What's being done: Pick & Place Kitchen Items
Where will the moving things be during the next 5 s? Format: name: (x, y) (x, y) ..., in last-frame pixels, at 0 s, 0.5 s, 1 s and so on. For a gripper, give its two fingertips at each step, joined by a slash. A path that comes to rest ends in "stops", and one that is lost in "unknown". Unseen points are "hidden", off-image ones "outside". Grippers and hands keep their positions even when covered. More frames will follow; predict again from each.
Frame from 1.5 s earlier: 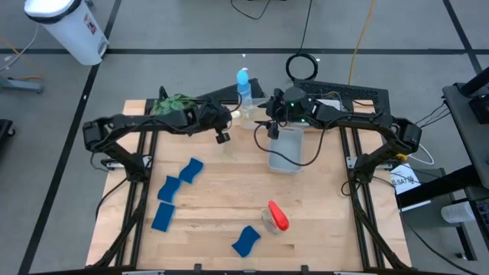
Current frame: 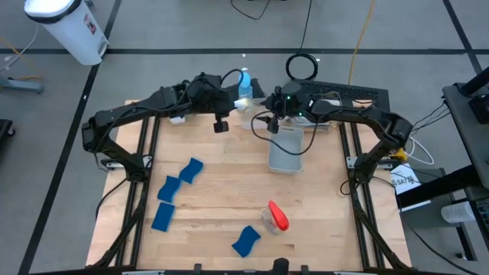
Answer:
spray bottle with red top: (274, 218) (274, 218) (274, 218) (274, 218) (274, 218) (274, 218) (274, 218) (274, 218) (274, 218) (270, 216) (264, 212)
robot's left gripper: (236, 101)/(236, 105) (239, 97)/(240, 101) (240, 97)/(241, 100) (238, 96)/(239, 99) (237, 97)/(241, 105) (236, 92)/(242, 102) (229, 81)/(234, 93) (235, 104)/(235, 116) (225, 113)/(226, 124) (231, 127)/(231, 141) (232, 133)/(231, 147)
robot's right gripper: (257, 117)/(259, 105) (255, 123)/(256, 112) (255, 124)/(257, 112) (255, 123)/(256, 112) (255, 123)/(257, 112) (255, 123)/(257, 112) (267, 118)/(270, 106) (286, 148)/(287, 137) (305, 201)/(302, 189) (296, 229)/(293, 215) (274, 237)/(274, 221)

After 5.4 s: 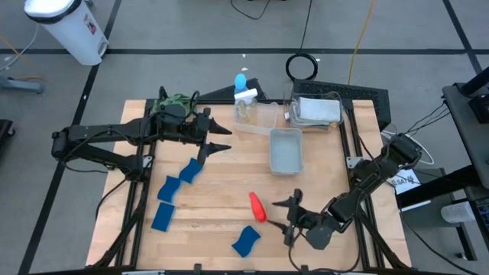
spray bottle with red top: (259, 209) (266, 199) (266, 203) (269, 164) (272, 126) (270, 102) (265, 99) (265, 103) (267, 105) stops
robot's left gripper: (232, 133)/(231, 146) (234, 134)/(233, 147) (241, 140)/(241, 152) stops
robot's right gripper: (268, 219)/(271, 205) (267, 207)/(272, 194) (268, 205)/(270, 200) (275, 173)/(277, 169) (280, 124)/(284, 120) (272, 101)/(275, 98) (266, 103)/(269, 100) (266, 107)/(269, 104) (268, 109)/(271, 106) (268, 109)/(276, 100) (284, 124)/(292, 112)

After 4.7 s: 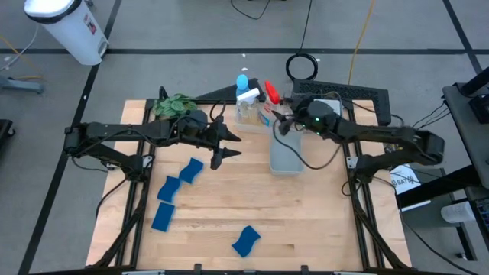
blue sponge: (169, 189) (169, 189) (169, 189) (169, 189) (169, 189) (170, 189) (178, 189) (184, 188) stops
robot's left gripper: (241, 140)/(241, 153) (241, 140)/(241, 153) (242, 140)/(242, 152) (219, 154)/(222, 164) (167, 171)/(173, 181) (162, 188)/(167, 197) (179, 190)/(184, 199) (193, 170)/(203, 175) (194, 166)/(205, 172) (195, 166)/(207, 175) (200, 168)/(203, 171)
robot's right gripper: (273, 110)/(283, 99) (290, 139)/(296, 127) (297, 162)/(298, 149) stops

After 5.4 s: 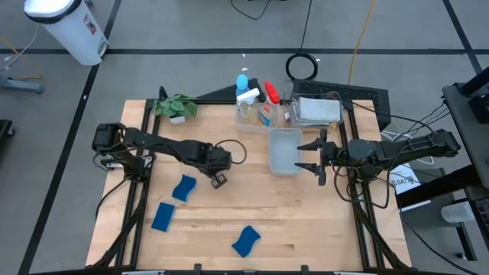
blue sponge: hidden (257, 173) (263, 172) (270, 165) (277, 157) (287, 142) (285, 141) (287, 147) (289, 150) stops
robot's left gripper: (213, 168)/(213, 169) (255, 174)/(255, 175) (259, 172)/(259, 173) (259, 172)/(259, 173) (255, 162)/(256, 170) (248, 149)/(253, 162) (249, 148)/(254, 160) (249, 148)/(254, 159) (245, 149)/(249, 161) (201, 167)/(205, 178) (172, 194)/(175, 204)
robot's right gripper: (296, 161)/(297, 148) (289, 164)/(290, 152) (271, 175)/(271, 162) (267, 175)/(266, 165) (274, 164)/(274, 164) (294, 141)/(294, 141) (291, 141)/(291, 141) (282, 150)/(285, 144) (280, 157)/(283, 149) (284, 161)/(286, 152) (284, 161)/(286, 153)

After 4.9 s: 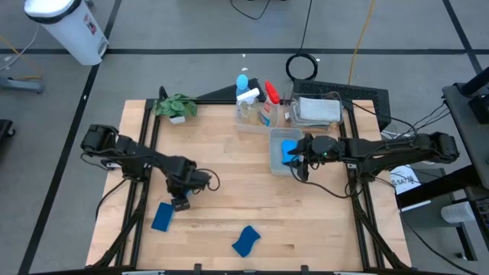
blue sponge: (184, 187) (207, 183) (231, 179) (242, 174) (246, 169) (249, 163) (258, 159) (263, 161) (264, 163) (276, 155) (292, 144)
robot's left gripper: (171, 194)/(174, 204) (192, 187)/(193, 198) (221, 170)/(225, 181) (228, 171)/(236, 183) (228, 175)/(234, 185) (231, 173)/(231, 173) (255, 163)/(255, 163) (257, 165)/(257, 166) (257, 166)/(257, 167) (242, 154)/(243, 162) (247, 155)/(249, 166)
robot's right gripper: (284, 161)/(286, 153) (284, 161)/(286, 153) (284, 161)/(286, 153) (284, 161)/(286, 153) (284, 161)/(286, 153) (283, 160)/(285, 152) (274, 159)/(276, 150) (264, 164)/(265, 155) (264, 166)/(264, 165) (271, 163)/(271, 163) (292, 145)/(292, 145)

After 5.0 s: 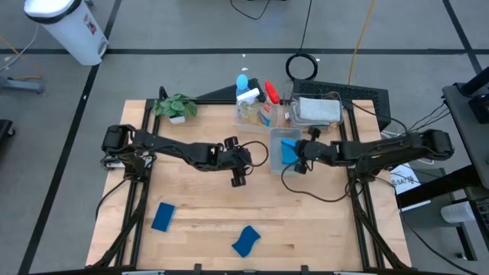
blue sponge: (292, 144) (291, 144) (285, 151) (280, 155) stops
blue sponge: (163, 217) (163, 217) (163, 217) (163, 217) (163, 217) (163, 217) hidden (189, 204) (216, 190) (226, 186) (228, 186)
robot's left gripper: (247, 155)/(249, 166) (248, 154)/(251, 166) (249, 155)/(251, 167) (250, 155)/(252, 166) (193, 194)/(195, 205) (170, 214)/(170, 215) (158, 218)/(158, 218) (172, 214)/(173, 214) (218, 189)/(218, 190) (221, 180)/(227, 189) (218, 176)/(228, 190)
robot's right gripper: (292, 145)/(292, 145) (291, 144)/(291, 144) (283, 155)/(285, 148) (282, 157)/(286, 144) (284, 160)/(285, 144) (285, 154)/(286, 137) (285, 156)/(286, 138) (286, 161)/(285, 143) stops

